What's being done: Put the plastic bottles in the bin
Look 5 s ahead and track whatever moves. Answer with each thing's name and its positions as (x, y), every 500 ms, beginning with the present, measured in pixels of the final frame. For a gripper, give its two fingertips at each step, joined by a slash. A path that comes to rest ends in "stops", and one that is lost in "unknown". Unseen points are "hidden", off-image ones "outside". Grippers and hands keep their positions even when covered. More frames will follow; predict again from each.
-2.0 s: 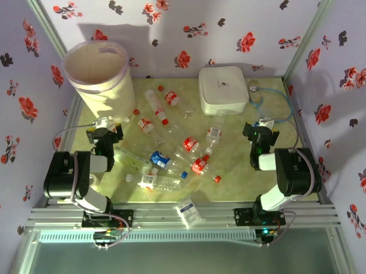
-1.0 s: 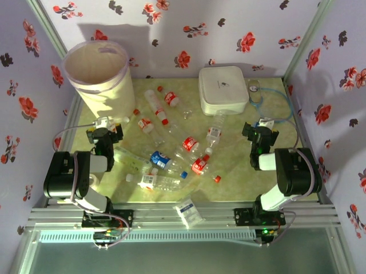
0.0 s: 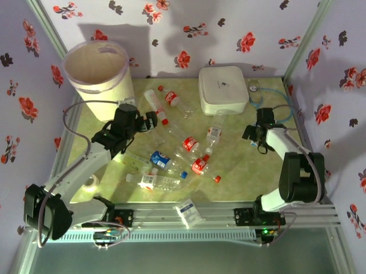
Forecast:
blue-label bottle with white cap: (257, 127) (257, 126) (234, 117) (192, 108) (175, 100) (165, 86) (112, 47) (94, 59) hidden hidden hidden
robot's left gripper: (131, 118)/(152, 115) (137, 120)/(156, 117) (147, 115)/(165, 110) (167, 108)/(180, 102) (178, 107)/(185, 102) (171, 95)/(176, 92) (97, 43)/(104, 37) (91, 63)/(99, 60) (103, 82)/(111, 81) (97, 83)/(117, 82) (80, 61)/(105, 61)
robot's right gripper: (250, 136)/(268, 144) (249, 131)/(262, 137) (240, 122)/(250, 126) (190, 121)/(197, 120) (183, 120)/(190, 119) (180, 112)/(194, 110) (210, 117)/(228, 121) (215, 121)/(234, 125) (216, 124)/(235, 128) (210, 135)/(228, 141) (206, 140)/(222, 145)

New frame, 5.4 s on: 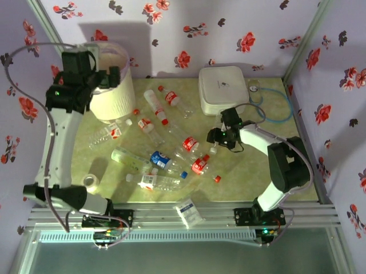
clear bottle with white cap: (218, 131) (220, 115) (206, 108) (193, 107) (191, 105) (188, 107) (150, 87) (112, 66) (81, 50) hidden hidden
robot's left gripper: (87, 71)/(113, 71) (157, 94)/(173, 92) (181, 104)/(193, 101) (185, 105)/(197, 102) (183, 109)/(197, 105) (187, 107)/(195, 104) (166, 88)/(175, 85) (87, 49)/(97, 45) (79, 51)/(88, 47) (98, 74)/(107, 72) (100, 82)/(118, 79)
robot's right gripper: (210, 140)/(222, 144) (219, 130)/(228, 132) (191, 122)/(197, 121) (190, 122)/(196, 122) (189, 122)/(196, 120) (187, 125)/(195, 122) (207, 118)/(224, 115) (209, 128)/(226, 131) (210, 132)/(226, 135) (211, 134)/(228, 137) (210, 147)/(226, 148)

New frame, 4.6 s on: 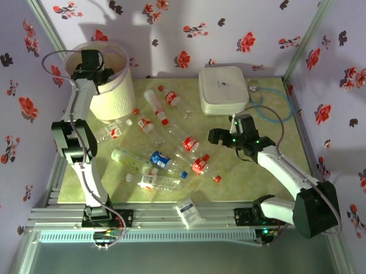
red-label cola bottle: (196, 164) (196, 164) (196, 164) (198, 160) (197, 143) (208, 103) (205, 97) (202, 99) (200, 100) (137, 50) (100, 45)
red-label cola bottle: (188, 142) (188, 142) (188, 142) (190, 139) (200, 128) (202, 128) (201, 128) (199, 131) (196, 135) stops
robot's left gripper: (102, 78)/(111, 77) (99, 82)/(119, 78) (91, 67)/(112, 64) (89, 70)/(115, 69) (122, 72)/(143, 71) (171, 88)/(186, 87) (198, 98)/(210, 95) (199, 102)/(209, 98) (200, 102)/(206, 101) (140, 56)/(149, 55) (97, 49)/(107, 47)
robot's right gripper: (211, 135)/(229, 138) (206, 152)/(222, 151) (198, 167)/(216, 164) (200, 170)/(213, 167) (200, 155)/(210, 152) (206, 118)/(214, 120) (201, 112)/(208, 115) (197, 113)/(203, 116) (195, 117)/(207, 121) (204, 123)/(220, 124) (203, 126)/(219, 129)

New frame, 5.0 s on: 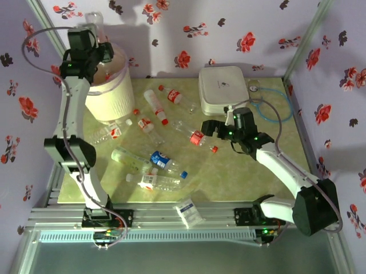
red-label cola bottle: (100, 45) hidden hidden hidden hidden hidden hidden (102, 82) stops
red-label cola bottle: (194, 136) (193, 137) (193, 138) (193, 138) (194, 137) (195, 136) (198, 132) (200, 122) (200, 110) (193, 101) (185, 91)
robot's left gripper: (97, 50)/(107, 48) (101, 75)/(110, 73) (106, 87)/(114, 86) (103, 85)/(120, 83) (98, 83)/(118, 81) (75, 61)/(101, 58) (128, 83)/(152, 87) (169, 109)/(186, 106) (191, 113)/(206, 110) (198, 112)/(205, 110) (193, 105)/(201, 103)
robot's right gripper: (203, 126)/(219, 129) (208, 128)/(224, 130) (207, 131)/(223, 134) (204, 137)/(221, 138) (198, 143)/(215, 140) (196, 147)/(213, 144) (200, 147)/(211, 145) (201, 136)/(211, 135) (194, 126)/(202, 127) (192, 129)/(201, 130) (197, 125)/(213, 124)

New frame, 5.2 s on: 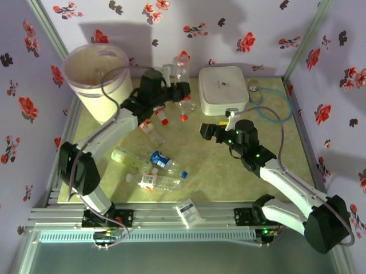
red-label cola bottle: (102, 82) hidden (102, 82) hidden hidden hidden hidden hidden hidden (84, 85) (84, 85)
red-label cola bottle: (182, 87) (121, 50) (86, 40) (104, 71) (109, 74) (109, 74) (109, 75) hidden hidden (109, 77) (109, 77)
robot's left gripper: (180, 87)/(189, 86) (115, 51)/(126, 49) (82, 40)/(93, 37) (101, 77)/(111, 76) (108, 87)/(117, 86) (107, 88)/(123, 86) (93, 75)/(114, 74) (77, 50)/(104, 50) (142, 58)/(162, 59) (171, 94)/(185, 83) (173, 103)/(182, 89)
robot's right gripper: (203, 124)/(220, 123) (202, 132)/(220, 132) (201, 131)/(219, 131) (203, 132)/(220, 131) (203, 132)/(221, 131) (204, 132)/(221, 131) (204, 133)/(221, 132) (203, 134)/(220, 133) (214, 126)/(232, 130) (224, 130)/(242, 137) (226, 132)/(244, 139)

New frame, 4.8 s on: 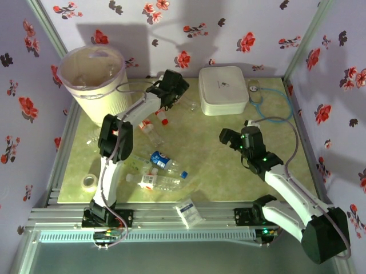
red-label cola bottle: (179, 99) (179, 99) (177, 100) (178, 100) (182, 79) (156, 39) (91, 42) (97, 73) (99, 80) stops
robot's left gripper: (173, 99)/(184, 86) (174, 108)/(183, 94) (175, 108)/(182, 97) (176, 106)/(181, 99) (182, 85)/(190, 80) (162, 48)/(171, 46) (72, 47)/(83, 45) (92, 84)/(101, 83) (90, 88)/(110, 87) (83, 73)/(106, 73) (86, 72)/(108, 72)

